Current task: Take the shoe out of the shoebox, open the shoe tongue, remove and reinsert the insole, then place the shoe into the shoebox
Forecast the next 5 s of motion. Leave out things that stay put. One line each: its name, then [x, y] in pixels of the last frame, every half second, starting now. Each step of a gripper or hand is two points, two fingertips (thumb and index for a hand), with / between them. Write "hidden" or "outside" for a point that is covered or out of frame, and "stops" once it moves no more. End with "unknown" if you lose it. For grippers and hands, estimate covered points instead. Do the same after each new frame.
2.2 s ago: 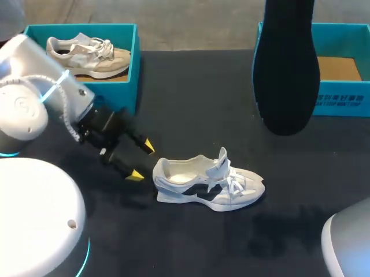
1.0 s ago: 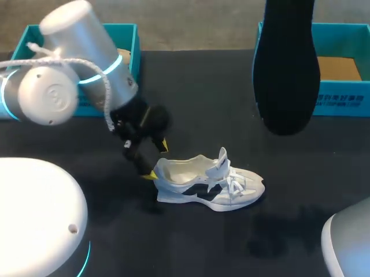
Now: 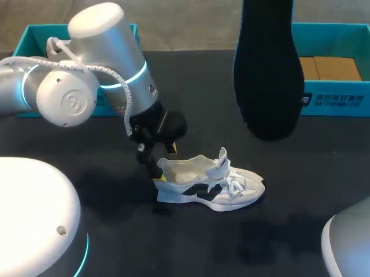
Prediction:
white sneaker with black side patches: [208, 184] [208, 184] [208, 184] [208, 184] [208, 184] [208, 184] [208, 184] [208, 184] [208, 184] [207, 182] [203, 177]
black and blue insole: [268, 65] [236, 62] [232, 66] stops
robot's left gripper: [172, 154]/[163, 179] [173, 151]/[165, 176] [175, 147]/[167, 172] [182, 146]/[175, 172] [187, 146]/[181, 171] [192, 142]/[187, 167] [197, 134]/[191, 159] [204, 137]/[200, 161] [205, 144]/[201, 167] [206, 154]/[202, 172] [206, 166]/[205, 170]

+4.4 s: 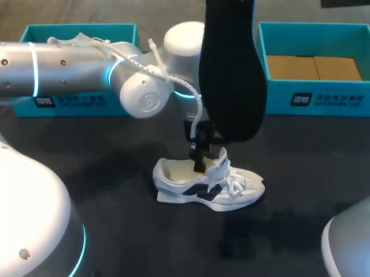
white sneaker with black side patches: [208, 184] [204, 178] [199, 173] [191, 168] [172, 164] [170, 168] [176, 172] [184, 174] stops
robot's left gripper: [206, 151]/[202, 173] [206, 163]/[205, 171] [204, 166]/[204, 166] [189, 153]/[188, 154] [174, 152]/[174, 153] [172, 157]/[171, 157] [183, 164]/[182, 164] [191, 167]/[190, 167] [199, 169]/[193, 168] [219, 156]/[189, 157] [215, 122]/[183, 132]

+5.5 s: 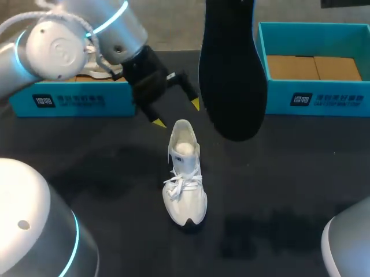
black and blue insole: [232, 66] [232, 66] [232, 66] [232, 66] [232, 66] [232, 64] [218, 45] [199, 29] [197, 39] [201, 46] [204, 51]
robot's left gripper: [196, 108]/[167, 124] [190, 106]/[167, 127] [184, 97]/[167, 118] [172, 85]/[165, 105] [172, 79]/[170, 101] stops

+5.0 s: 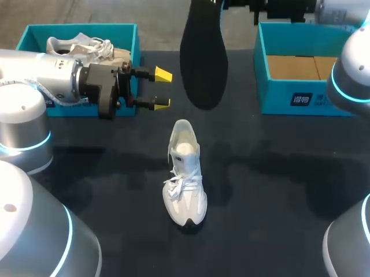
black and blue insole: [204, 51] [202, 59] [192, 60] [204, 66] [210, 75] [205, 79] [194, 80] [185, 81] stops
hand on the left: outside outside outside outside outside outside outside outside outside [18, 14]/[14, 21] [7, 13]/[5, 21]
robot's left gripper: [171, 79]/[169, 101] [171, 79]/[169, 101] [171, 79]/[169, 101] [171, 78]/[169, 101] [171, 78]/[169, 101] [171, 78]/[169, 101] [171, 78]/[169, 101] [172, 76]/[171, 98] [173, 82]/[174, 93] [176, 85]/[176, 90] [179, 87]/[179, 88]
robot's right gripper: outside [202, 11]/[202, 12] [194, 16]/[194, 17] [202, 23]/[202, 24] [214, 40]/[214, 41] [207, 43]/[207, 44] [193, 44]/[193, 45] [184, 44]/[184, 46] stops

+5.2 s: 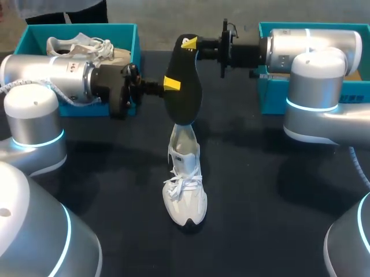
black and blue insole: [183, 81] [183, 78] [176, 77] [170, 76] [163, 79] [157, 81] [155, 81] [153, 81] [155, 78] [156, 74] [160, 76]
hand on the left: [3, 13]/[2, 21] [13, 7]/[10, 13] [50, 3]/[47, 8] [80, 1]/[77, 4] [82, 0]/[79, 3] [84, 0]/[80, 2] [86, 1]/[83, 3] [89, 1]/[86, 4] [122, 1]/[117, 4] outside outside
hand on the right: outside [124, 1]/[127, 3] [155, 3]/[158, 7] [180, 4]/[183, 9] [180, 3]/[183, 8] [180, 2]/[183, 7] outside outside outside outside outside
robot's left gripper: [180, 87]/[180, 88] [178, 84]/[178, 85] [176, 80]/[176, 81] [164, 78]/[164, 80] [154, 82]/[154, 84] [152, 84]/[152, 86] [153, 84]/[153, 86] [145, 84]/[145, 87] [148, 74]/[148, 76] [150, 67]/[149, 69] [152, 66]/[152, 67]
robot's right gripper: [182, 46]/[182, 47] [182, 39]/[183, 56] [190, 34]/[191, 66] [205, 44]/[204, 76] [219, 55]/[219, 87] [222, 61]/[221, 93] stops

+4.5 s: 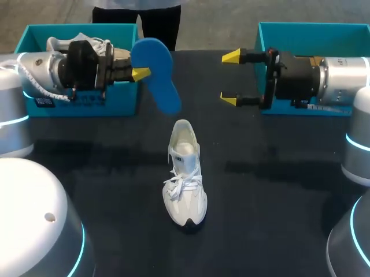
black and blue insole: [156, 74] [160, 76] [158, 84] [156, 93] [157, 96] stops
robot's left gripper: [150, 67]/[149, 69] [152, 66]/[152, 67] [151, 67]/[151, 67] [150, 76]/[149, 75] [154, 77]/[154, 76] stops
robot's right gripper: [222, 61]/[221, 93] [222, 61]/[221, 93] [222, 61]/[221, 93] [222, 61]/[221, 93] [222, 61]/[221, 93] [222, 61]/[221, 93] [222, 61]/[221, 93] [219, 42]/[231, 74] [196, 27]/[220, 57] [165, 12]/[200, 39] [142, 18]/[184, 35]

